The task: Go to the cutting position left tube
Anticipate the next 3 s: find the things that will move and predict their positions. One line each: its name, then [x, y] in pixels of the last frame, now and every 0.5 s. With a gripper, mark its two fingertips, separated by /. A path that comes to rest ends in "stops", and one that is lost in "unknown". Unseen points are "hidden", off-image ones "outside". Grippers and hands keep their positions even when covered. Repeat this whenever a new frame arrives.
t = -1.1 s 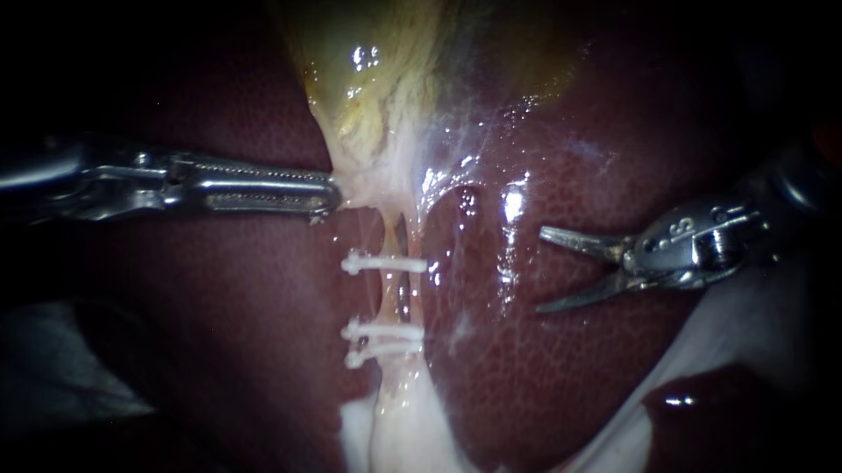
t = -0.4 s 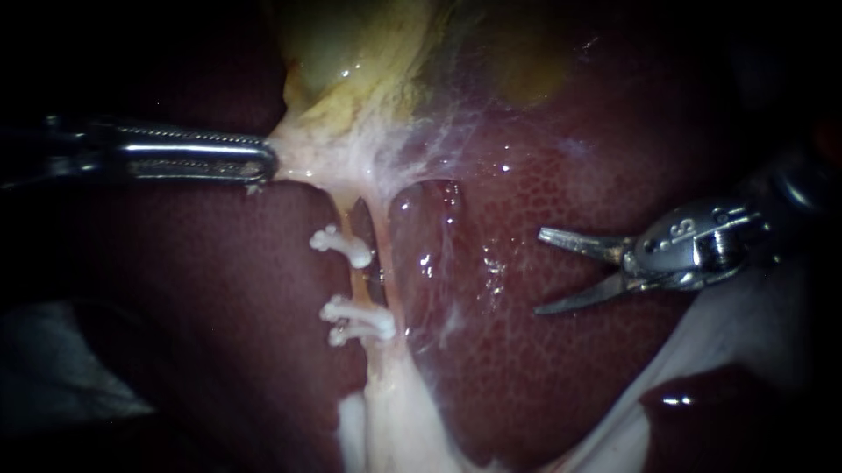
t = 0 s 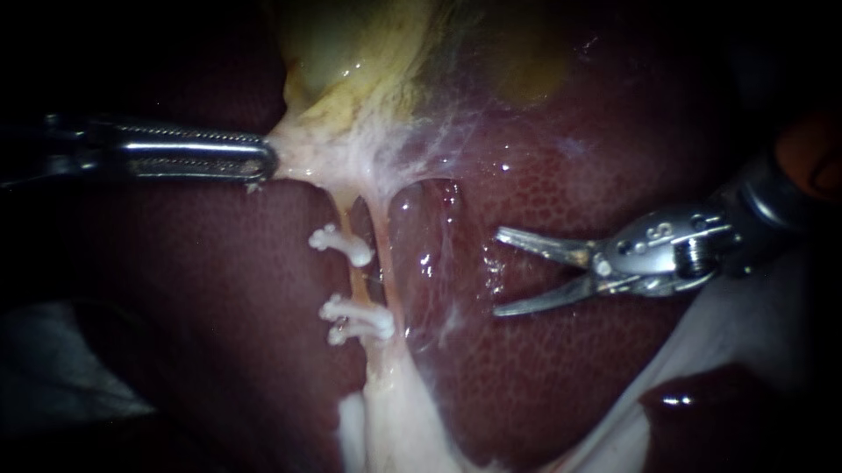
right gripper: [497, 233]/[493, 313] [404, 276]/[404, 351] [368, 275]/[362, 344] [348, 268]/[337, 335] [312, 277]/[314, 344] [268, 280]/[272, 343] [261, 277]/[266, 342]

